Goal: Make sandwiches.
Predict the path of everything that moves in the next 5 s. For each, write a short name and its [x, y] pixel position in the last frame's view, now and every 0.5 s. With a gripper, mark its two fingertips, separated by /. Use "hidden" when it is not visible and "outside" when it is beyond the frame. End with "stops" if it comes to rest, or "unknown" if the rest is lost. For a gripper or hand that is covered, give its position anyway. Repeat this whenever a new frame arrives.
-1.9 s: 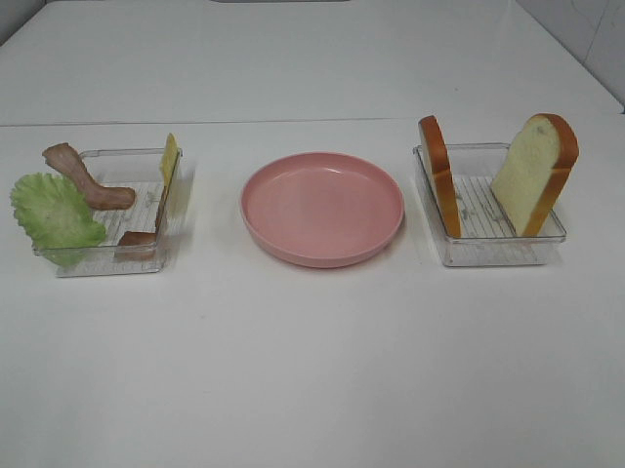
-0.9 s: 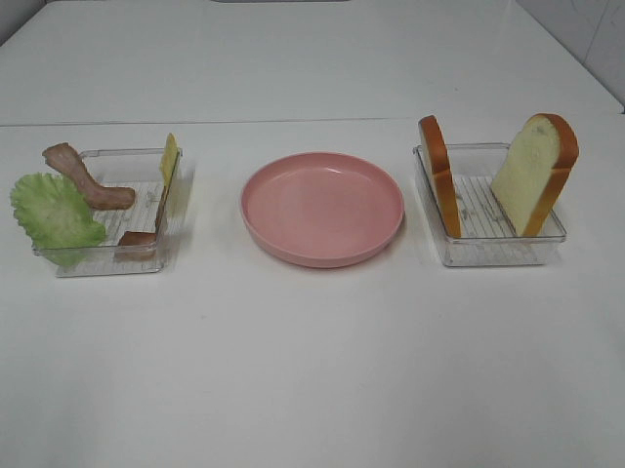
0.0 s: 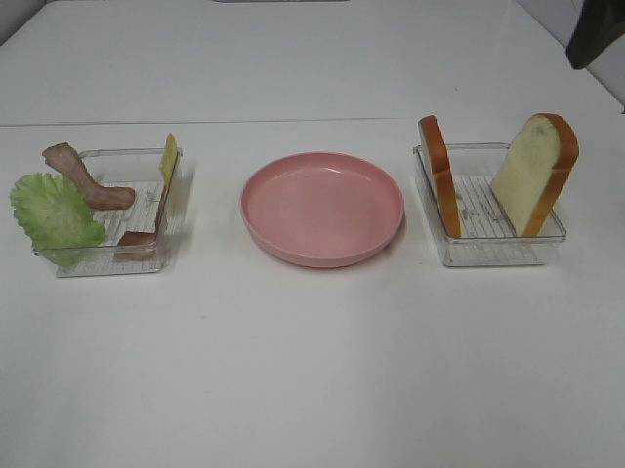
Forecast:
white bread slice: [439, 176] [439, 176] [439, 176] [442, 178] [450, 154] [420, 100] [345, 106] [295, 161] [297, 183] [320, 192] [335, 200]
right gripper: [576, 68]/[623, 54] [470, 93]/[541, 76] [405, 133]/[482, 114] [415, 172]/[464, 153] [441, 145]/[463, 128] [414, 90]/[440, 75] [342, 96]/[371, 83] [290, 152]/[318, 139] [292, 174]/[318, 159] [313, 188]/[361, 166] [333, 172]/[400, 143]

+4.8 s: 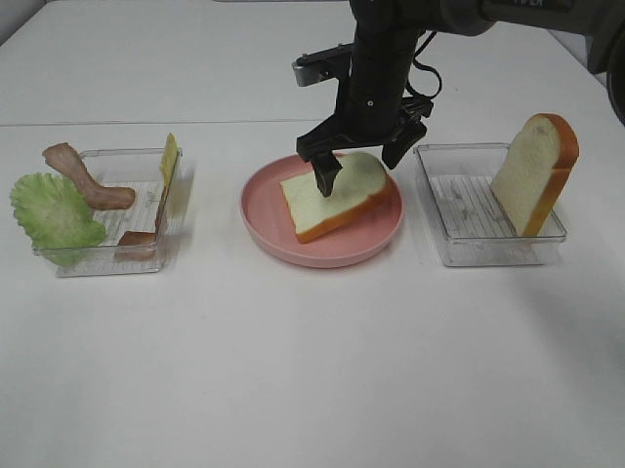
white bread slice: [336, 197] [333, 204] stops
right gripper: [326, 196]/[391, 169] [342, 136]/[413, 105] [404, 67]/[480, 40] [532, 85]/[586, 70] [607, 185]/[623, 175] outside outside outside outside outside outside

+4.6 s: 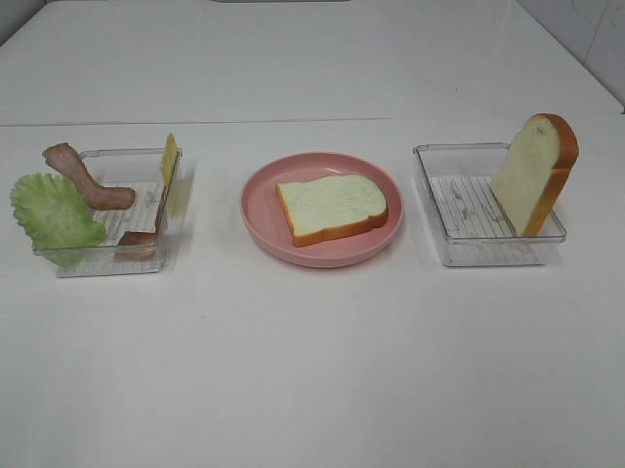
green lettuce leaf: [56, 217] [56, 217] [56, 217] [56, 217] [56, 217] [56, 217] [56, 217] [56, 217] [56, 217] [61, 217] [113, 133]
left gripper: outside outside outside outside outside outside [44, 187]/[0, 190] [82, 200]/[0, 203] [70, 203]/[10, 210] [48, 205]/[42, 207] [102, 113]/[95, 115]

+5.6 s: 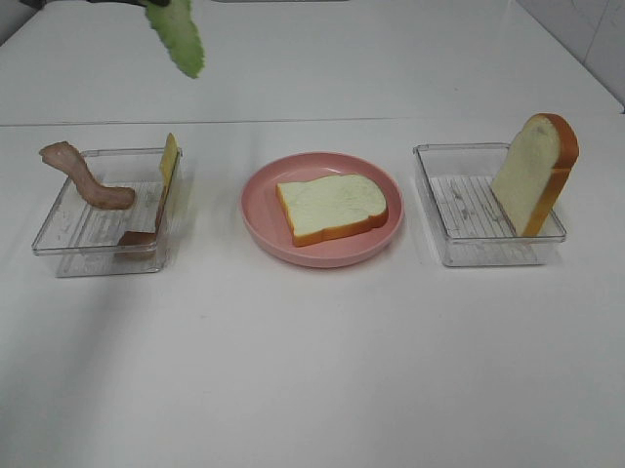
green lettuce leaf: [176, 31] [341, 123] [362, 164] [348, 183] [334, 202] stops
left gripper: [166, 4]/[159, 6] [341, 110]/[337, 116] [362, 150]/[357, 156] [357, 168]/[323, 175] [353, 186]/[289, 195] [350, 149]/[274, 147] [287, 104]/[202, 86] [233, 23]/[150, 14] [115, 88]/[43, 82] [54, 117]/[0, 117] [58, 140]/[0, 146]

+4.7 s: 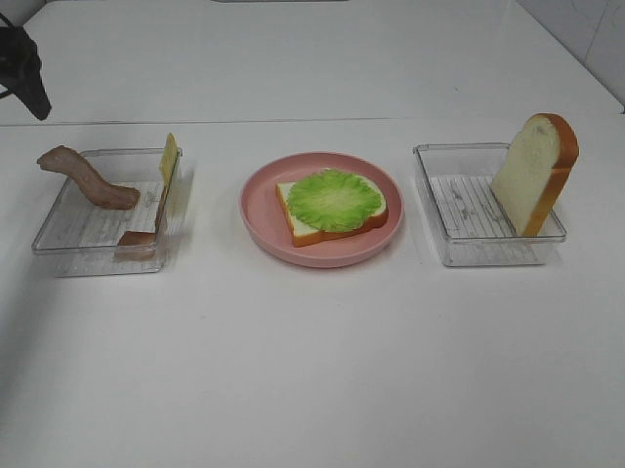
bacon strip: [87, 181] [87, 181] [87, 181] [87, 181] [92, 183] [94, 182] [86, 164] [97, 100] [178, 37] [286, 36] [357, 129]
left gripper: [44, 119]/[0, 122] [67, 154]/[0, 162] [106, 157]/[34, 169] [113, 161]/[46, 175] [95, 168]/[74, 174] [83, 151]/[76, 155] [76, 134]/[70, 138] [89, 65]/[83, 68] [123, 7]/[116, 10] outside [385, 125]/[379, 129]

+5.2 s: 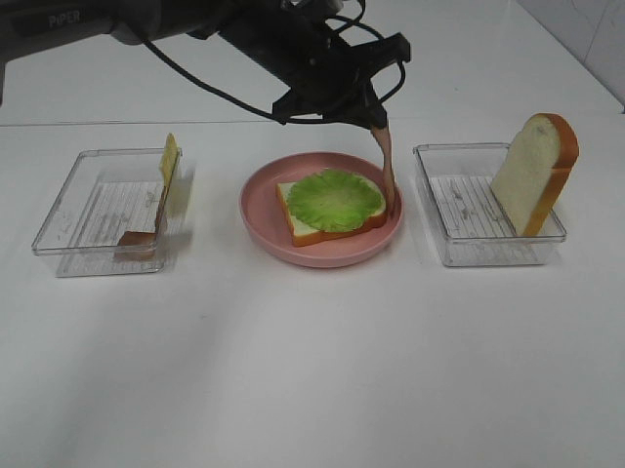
bacon strip: [386, 166] [359, 193] [347, 199] [340, 202] stops
left gripper: [385, 125]/[379, 129] [344, 167]/[338, 170] [334, 184]/[300, 184] [348, 163]/[270, 162] [355, 126]/[273, 127] outside outside outside [216, 116]/[116, 109] [216, 155]/[119, 149] [221, 188]/[127, 181]

